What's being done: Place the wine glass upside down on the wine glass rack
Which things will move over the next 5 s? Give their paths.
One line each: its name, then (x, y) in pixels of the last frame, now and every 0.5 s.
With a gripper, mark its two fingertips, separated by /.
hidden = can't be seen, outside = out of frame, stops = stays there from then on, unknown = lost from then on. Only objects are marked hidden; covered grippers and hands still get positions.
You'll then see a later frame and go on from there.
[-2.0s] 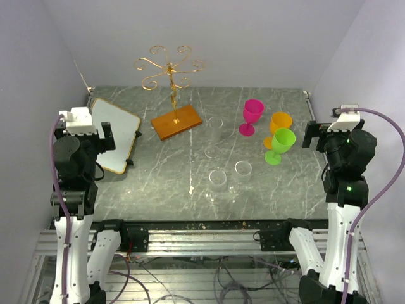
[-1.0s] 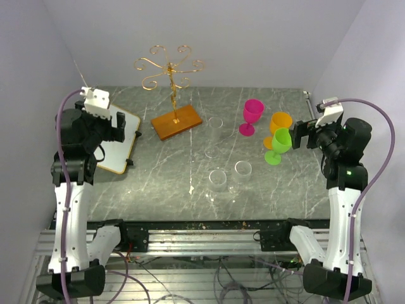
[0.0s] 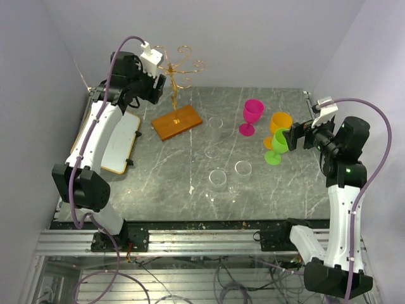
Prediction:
gold wine glass rack with wooden base: (173, 100) (173, 100) (175, 103) (175, 116) (176, 123) stops
clear wine glass: (240, 175) (240, 175) (240, 175) (240, 175) (240, 175) (240, 175) (240, 175) (244, 173) (250, 146) (253, 104) (245, 70)
robot's left gripper: (148, 84)/(164, 94) (150, 80)/(165, 91) (151, 84)/(163, 92) (150, 97)/(163, 105) (149, 106)/(162, 115) (147, 106)/(166, 121) (136, 108)/(156, 126) (135, 112)/(155, 130) (122, 109)/(145, 120) (117, 83)/(142, 91) (133, 71)/(154, 78)
robot's right gripper: (283, 131)/(308, 121) (283, 133)/(307, 122) (282, 134)/(307, 123) (280, 134)/(304, 123) (267, 142)/(286, 129) (250, 155)/(263, 141) (245, 167)/(252, 156) (248, 162)/(249, 160) (258, 140)/(258, 139) (264, 88)/(265, 87) (271, 58)/(272, 57)

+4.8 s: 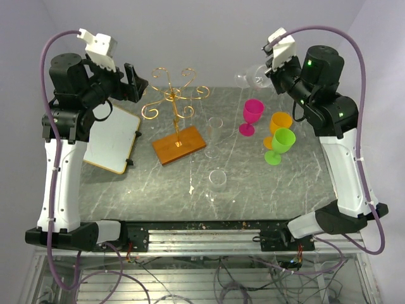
clear wine glass: (254, 77) (233, 61) (215, 56) (202, 62) (201, 67) (191, 69) (160, 69) (127, 79) (106, 101) (124, 117) (133, 118)
robot's left gripper: (124, 74)/(147, 82) (147, 70)/(166, 78) (160, 66)/(175, 73) (165, 70)/(175, 73) (170, 71)/(170, 71) (159, 66)/(159, 66) (120, 61)/(120, 61) (66, 62)/(66, 62) (74, 81)/(74, 81) (110, 90)/(110, 90) (137, 89)/(137, 89)
robot's right gripper: (270, 68)/(271, 67) (259, 46)/(261, 45) (228, 48)/(229, 47) (221, 51)/(222, 50) (220, 55)/(221, 54) (219, 62)/(229, 50) (234, 62)/(259, 40) (240, 65)/(266, 45) (245, 68)/(270, 48) (245, 70)/(269, 51) (250, 72)/(274, 53)

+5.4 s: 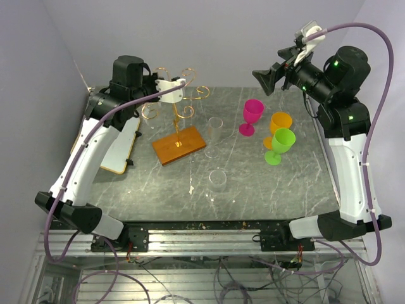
robot's left gripper: (147, 80)/(147, 80) (144, 78)/(144, 78) (139, 80)/(139, 80) (139, 87)/(139, 87) (143, 93)/(143, 94) (143, 92)/(144, 100) (136, 85)/(142, 101) (102, 77)/(125, 97) (101, 78)/(125, 97) (103, 78)/(127, 97) (104, 78)/(128, 97)
robot's right gripper: (253, 71)/(277, 52) (255, 71)/(279, 52) (255, 72)/(278, 54) (254, 74)/(277, 55) (253, 75)/(276, 57) (253, 88)/(275, 70) (238, 127)/(252, 110) (222, 124)/(232, 115) (219, 121)/(225, 118) (220, 122)/(223, 119) (224, 125)/(226, 124)

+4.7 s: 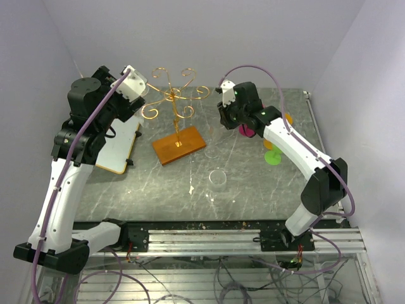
clear champagne flute: (215, 136) (224, 132) (233, 128) (250, 96) (251, 57) (225, 57) (212, 62) (209, 63) stops
robot's left gripper: (104, 78)/(128, 97) (105, 78)/(128, 98) (105, 79)/(130, 98) (111, 76)/(138, 89) (134, 73)/(156, 79) (157, 68)/(173, 70) (175, 69)/(183, 70) (179, 70)/(183, 70) (180, 72)/(182, 73) stops
robot's right gripper: (221, 122)/(224, 120) (226, 126)/(228, 125) (239, 119)/(240, 118) (264, 87)/(266, 87) (273, 48)/(275, 47) (249, 45)/(250, 44) (238, 49)/(239, 48) (236, 49)/(237, 49) (236, 50)/(237, 49) stops

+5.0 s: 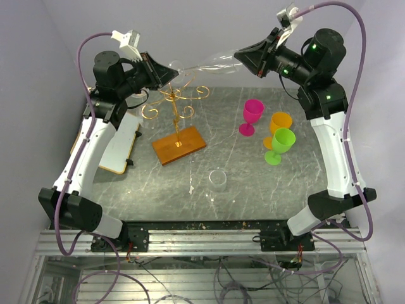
clear champagne flute: (208, 66) (193, 64) (165, 66) (137, 69) (120, 74) (133, 81) (147, 88) (155, 93) (158, 93) (164, 91) (167, 89)
robot's left gripper: (177, 73)/(178, 73) (160, 67)/(161, 67) (111, 46)/(113, 46) (71, 44)/(72, 45) (88, 52)/(89, 52) (124, 59)/(124, 60) (143, 63)/(143, 64) (152, 68)/(152, 69) (155, 68)/(156, 69) (160, 67)/(160, 68) (159, 65)/(159, 66)
robot's right gripper: (235, 54)/(236, 52) (241, 59)/(254, 47) (249, 84)/(273, 67) (245, 122)/(263, 104) (247, 143)/(261, 125) (246, 146)/(258, 128) (245, 147)/(257, 130) (245, 147)/(257, 130) (244, 148)/(256, 131) (244, 146)/(258, 129) (245, 145)/(259, 128)

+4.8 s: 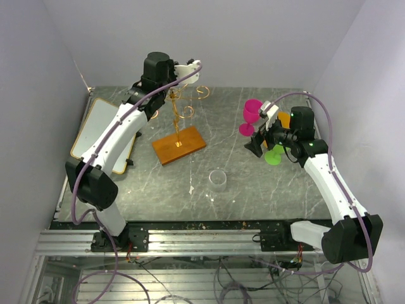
robot's left gripper: (159, 66)/(160, 67) (158, 63)/(158, 64) (155, 65)/(156, 66) (155, 68)/(156, 69) (154, 68)/(154, 69) (155, 71)/(155, 72) (155, 72)/(156, 74) (156, 70)/(158, 75) (155, 69)/(158, 77) (154, 69)/(159, 81) (150, 65)/(160, 83)

